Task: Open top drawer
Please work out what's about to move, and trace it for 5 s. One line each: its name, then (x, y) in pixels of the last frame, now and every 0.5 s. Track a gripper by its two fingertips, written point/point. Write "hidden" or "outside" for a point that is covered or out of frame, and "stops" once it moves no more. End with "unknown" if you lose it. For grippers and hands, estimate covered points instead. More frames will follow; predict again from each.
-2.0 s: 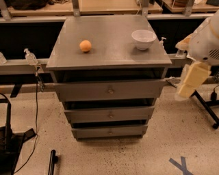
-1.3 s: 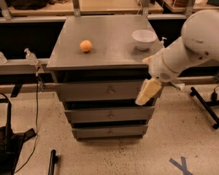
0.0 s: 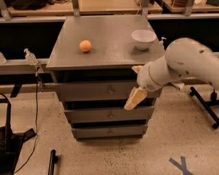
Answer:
grey top drawer: (109, 83) (109, 83) (109, 83) (109, 83) (109, 83) (109, 83) (109, 84) (110, 85) (110, 86) (110, 88) (110, 90)
robot gripper with yellow fingers: (132, 68)/(127, 108) (130, 74)/(123, 112) (127, 80)/(118, 116) (129, 77)/(120, 111) (131, 73)/(123, 106) (131, 73)/(125, 102) (130, 78)/(125, 99) (129, 81)/(126, 94) (129, 83)/(127, 93) (127, 87)/(126, 95) (129, 87)/(127, 107)

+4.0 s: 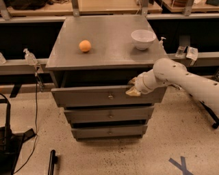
grey top drawer: (110, 86) (110, 88) (110, 90) (110, 91) (110, 92) (110, 92) (110, 92) (110, 92) (110, 92) (110, 93) (111, 97)
robot gripper with yellow fingers: (129, 83)/(127, 93) (127, 87)/(126, 95) (129, 87)/(127, 107) (133, 86)/(129, 125) (136, 84)/(132, 126) (137, 81)/(133, 119) (134, 78)/(131, 108) (129, 83)/(128, 92) (129, 86)/(129, 90) (128, 89)/(128, 92) (126, 94)/(127, 96)

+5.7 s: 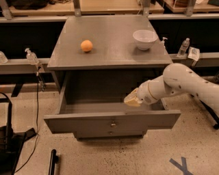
robot gripper with yellow fingers: (125, 99)/(125, 102) (123, 105)/(123, 107) (122, 105)/(122, 107) (122, 102)/(123, 104) (124, 97)/(125, 99) (121, 100)/(122, 103) (118, 104)/(119, 107) (119, 105)/(119, 107) (119, 105)/(119, 108) (125, 98)/(125, 101) (130, 92)/(130, 94)

